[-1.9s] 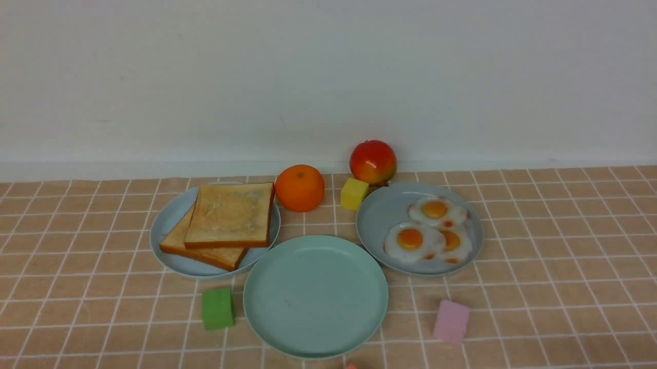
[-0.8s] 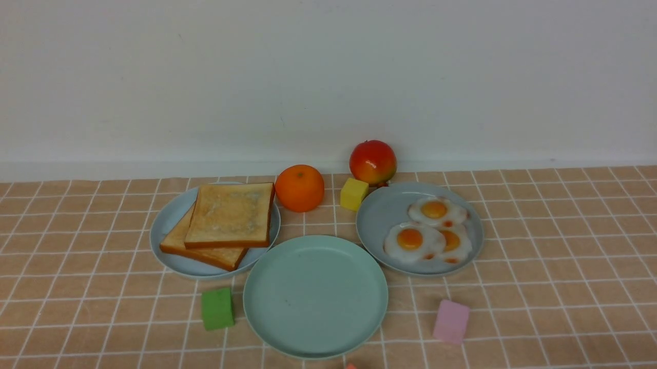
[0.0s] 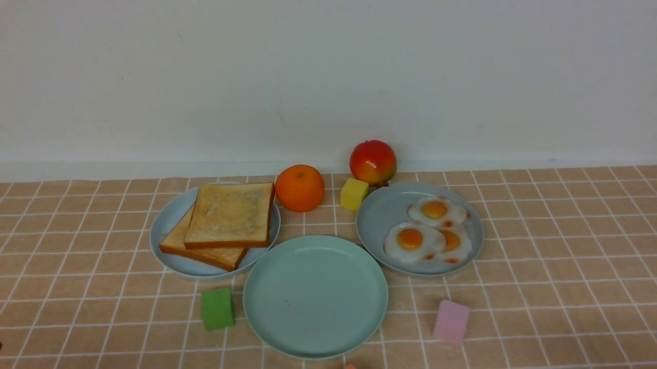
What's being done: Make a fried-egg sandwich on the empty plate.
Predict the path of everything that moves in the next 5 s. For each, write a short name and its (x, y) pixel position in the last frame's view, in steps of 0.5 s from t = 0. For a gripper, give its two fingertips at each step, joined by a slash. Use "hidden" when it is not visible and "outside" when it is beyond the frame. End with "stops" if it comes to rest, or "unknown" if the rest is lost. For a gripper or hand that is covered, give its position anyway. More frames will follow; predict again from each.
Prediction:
toast slice: (230, 215) (230, 215) (230, 215) (230, 215) (230, 215) (230, 215) (230, 215) (230, 215) (237, 210) (287, 237) (308, 277)
robot's left gripper: outside outside outside outside/(4, 77) (129, 306)/(147, 288) (170, 195)/(187, 183) (185, 188)/(201, 181) (189, 220)/(204, 214) (199, 223)/(200, 223) (268, 198)/(268, 198) (271, 274)/(271, 274)
robot's right gripper: outside outside outside outside outside outside/(568, 359) outside outside/(550, 368) outside/(553, 365) (511, 291)/(530, 275) (511, 294)/(530, 278)

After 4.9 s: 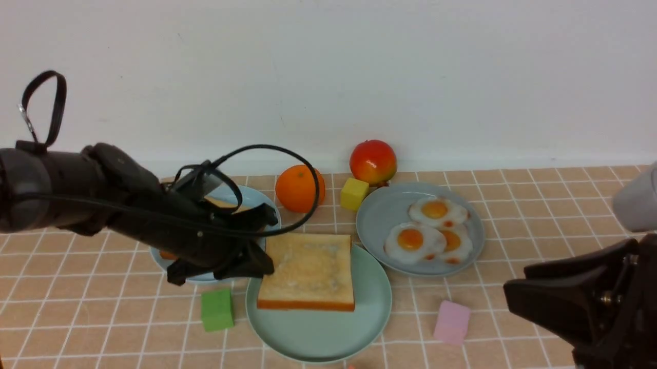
toast slice: (307, 272) (313, 299) (314, 299) (314, 299) (314, 299) (314, 299) (313, 300) (309, 301) stops
fried egg: (414, 242) (414, 242) (414, 242) (414, 242) (414, 242) (414, 242) (411, 242) (405, 241) (399, 240) stops
fried egg: (448, 242) (448, 242) (448, 242) (448, 242) (448, 242) (448, 242) (445, 242) (437, 241) (431, 241) stops
grey plate: (419, 230) (419, 230) (419, 230) (419, 230) (419, 230) (419, 230) (417, 229) (411, 228) (406, 228) stops
robot's left gripper: (270, 269)/(270, 269) (269, 288)/(281, 280) (261, 238)/(289, 223) (249, 267)/(278, 273) (269, 314)/(288, 332) (270, 315)/(287, 329) (268, 315)/(286, 329) (266, 315)/(283, 330) stops
robot's right gripper: (508, 297)/(527, 281) (522, 244)/(548, 238) (514, 193)/(557, 182) (473, 212)/(505, 218) (434, 222)/(460, 228) (437, 222)/(463, 227) (430, 241)/(445, 245) (425, 240)/(436, 244) (418, 236)/(433, 242) (417, 238)/(432, 244) (424, 239)/(434, 244)

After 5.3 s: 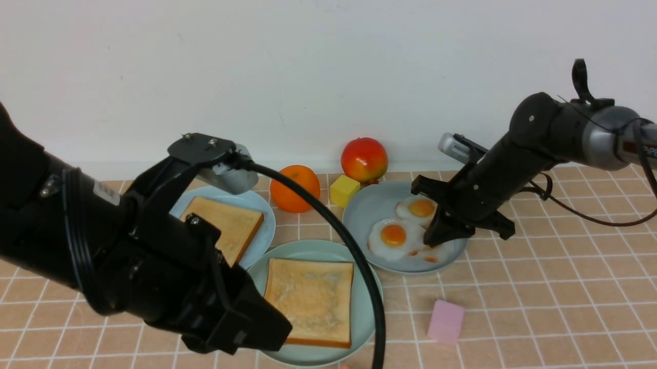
fried egg: (425, 210) (425, 210) (425, 210) (425, 210) (425, 210) (425, 210) (426, 210) (419, 214) (412, 213) (359, 245) (314, 276)
robot's right gripper: (430, 242)/(431, 242) (439, 216)/(439, 216) (429, 207)/(443, 208) (431, 186)/(453, 186) (444, 191)/(464, 207) (441, 202)/(460, 218) (439, 213)/(456, 227) (446, 219)/(447, 219) (437, 203)/(437, 203) (415, 173)/(416, 174) (328, 256)/(328, 256)

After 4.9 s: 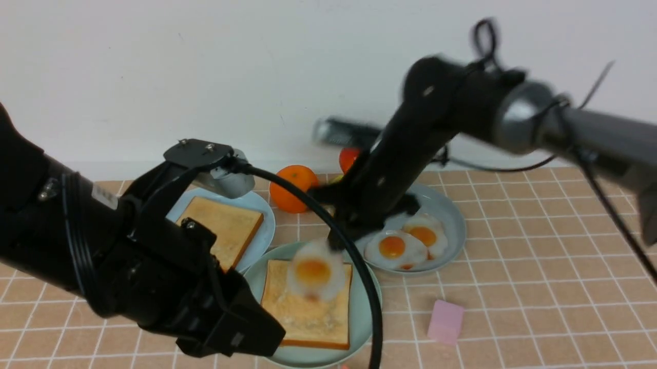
toast slice: (208, 236) (208, 236) (208, 236) (208, 236) (207, 235) (206, 235) (255, 250) (296, 266) (302, 283) stops
fried egg: (316, 271) (304, 299) stops
robot's left gripper: (259, 326)/(276, 341) (257, 330)/(274, 345) (195, 214)/(217, 218) (160, 204)/(180, 199) (165, 224)/(193, 221) (173, 226)/(175, 226) (192, 168)/(192, 168) (256, 271)/(256, 271) (254, 280)/(264, 271) (219, 222)/(235, 207) (234, 284)/(243, 283)
robot's right gripper: (336, 239)/(337, 239) (315, 256)/(322, 256) (342, 199)/(356, 194) (392, 291)/(392, 291) (409, 325)/(410, 324) (410, 330)/(411, 329) (411, 328)/(412, 327) (410, 325)/(411, 323) (406, 319)/(409, 316) (454, 244)/(457, 241) (628, 173)/(634, 170)

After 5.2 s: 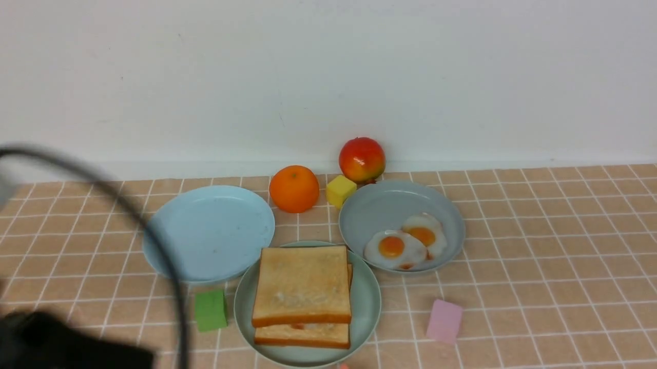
robot's left gripper: (146, 359)/(157, 360) outside outside outside outside outside stops

